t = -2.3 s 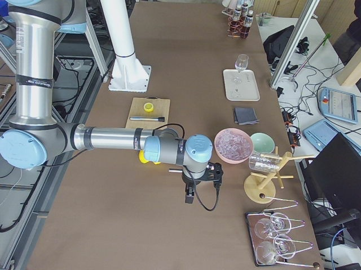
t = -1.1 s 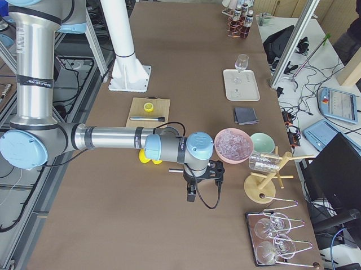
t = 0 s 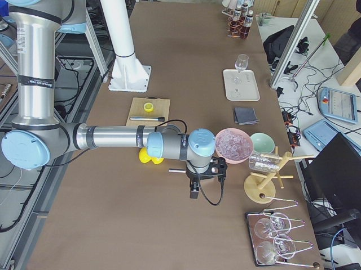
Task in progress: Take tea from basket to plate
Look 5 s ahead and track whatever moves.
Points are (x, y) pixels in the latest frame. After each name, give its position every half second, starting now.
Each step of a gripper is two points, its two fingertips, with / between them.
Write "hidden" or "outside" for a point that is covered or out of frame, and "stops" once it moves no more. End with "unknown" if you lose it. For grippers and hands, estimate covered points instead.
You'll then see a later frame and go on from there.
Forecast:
robot's right gripper: (194, 175)/(193, 195) (200, 163)/(201, 182) (208, 135)/(213, 153) (213, 117)/(224, 130) (216, 102)/(231, 112) (219, 87)/(235, 93) (210, 83)/(225, 88) (195, 72)/(209, 77) (191, 64)/(206, 68) (190, 67)/(204, 70) (187, 68)/(202, 71)

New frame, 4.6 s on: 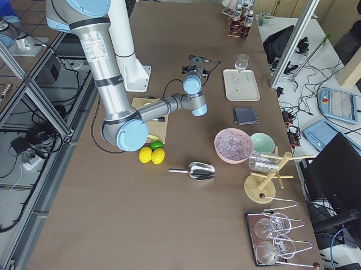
copper wire basket: (239, 22) (237, 18) (231, 18) (221, 21) (212, 27) (208, 41) (203, 53) (198, 58) (193, 63) (192, 67) (194, 70)
tea bottle with white cap: (246, 25) (246, 19) (239, 20) (229, 24) (220, 30) (215, 47) (210, 60) (205, 66) (200, 71) (198, 75) (199, 78)
tea bottle with white cap: (235, 20) (234, 14) (227, 14) (216, 18) (207, 23) (202, 38) (197, 50) (193, 54) (188, 59) (186, 64) (186, 69)
tea bottle with white cap: (243, 16) (242, 11) (236, 11) (227, 14) (219, 19) (216, 33) (212, 45) (207, 50) (202, 55) (202, 60) (204, 63)
robot's left gripper: outside outside outside outside outside (214, 20)/(217, 20) (209, 28)/(213, 27) (203, 33)/(207, 32) (199, 39)/(202, 38) (199, 45)/(202, 44) (195, 49)/(199, 49)
robot's right gripper: (189, 68)/(203, 70) (187, 69)/(201, 72) (185, 70)/(200, 73) (185, 71)/(200, 74) (185, 71)/(200, 74) (185, 72)/(200, 75) (184, 74)/(199, 77) stops

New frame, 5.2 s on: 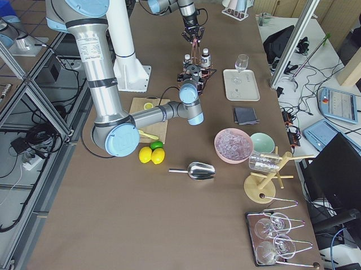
tea bottle with white cap: (200, 79) (198, 79) (197, 79) (196, 78) (196, 78) (196, 78) (196, 78) (196, 78) (196, 78) (197, 75) (204, 71)
robot's right gripper: (184, 75)/(199, 78) (185, 74)/(199, 77) (185, 73)/(200, 76) (188, 67)/(202, 70) (194, 63)/(208, 66) (193, 63)/(207, 66) (193, 64)/(206, 67) (195, 66)/(206, 69) (199, 68)/(204, 69) (199, 65)/(205, 67) (201, 57)/(206, 59)

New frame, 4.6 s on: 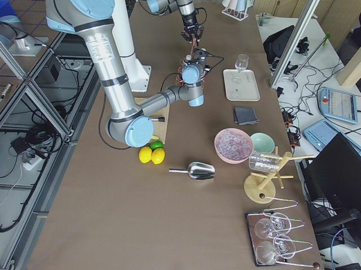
copper wire basket: (191, 71) (191, 71) (191, 70) (191, 70) (195, 61) (199, 52) (206, 42) (215, 33) (225, 26) (234, 19) (235, 19)
tea bottle with white cap: (197, 74) (207, 69) (217, 64) (227, 59) (232, 66) (238, 74) (240, 80) (240, 81) stops
tea bottle with white cap: (185, 70) (185, 70) (185, 69) (186, 69) (190, 61) (194, 52) (201, 42) (210, 32) (220, 24) (229, 16) (230, 17)
tea bottle with white cap: (200, 64) (200, 63) (200, 63) (200, 63) (204, 55) (208, 48) (215, 38) (222, 28) (231, 21) (240, 13) (239, 14)
robot's left gripper: (194, 49)/(197, 48) (194, 49)/(197, 48) (194, 49)/(198, 48) (194, 47)/(197, 46) (196, 38)/(199, 37) (202, 29)/(205, 28) (210, 20)/(214, 19) (220, 6)/(223, 5) outside outside outside
robot's right gripper: (200, 63)/(205, 65) (202, 54)/(207, 56) (213, 41)/(218, 44) (227, 44)/(233, 46) (235, 52)/(240, 53) (239, 61)/(244, 63) (240, 67)/(245, 68) (243, 68)/(247, 70) (242, 67)/(247, 70) (241, 69)/(245, 71) (238, 67)/(246, 71)

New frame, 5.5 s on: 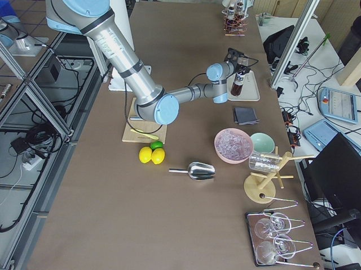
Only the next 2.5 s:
robot's right gripper: (236, 62)/(248, 68) (239, 58)/(252, 64) (234, 68)/(246, 77) (223, 86)/(229, 99) (204, 119)/(208, 134) (195, 145)/(196, 162)

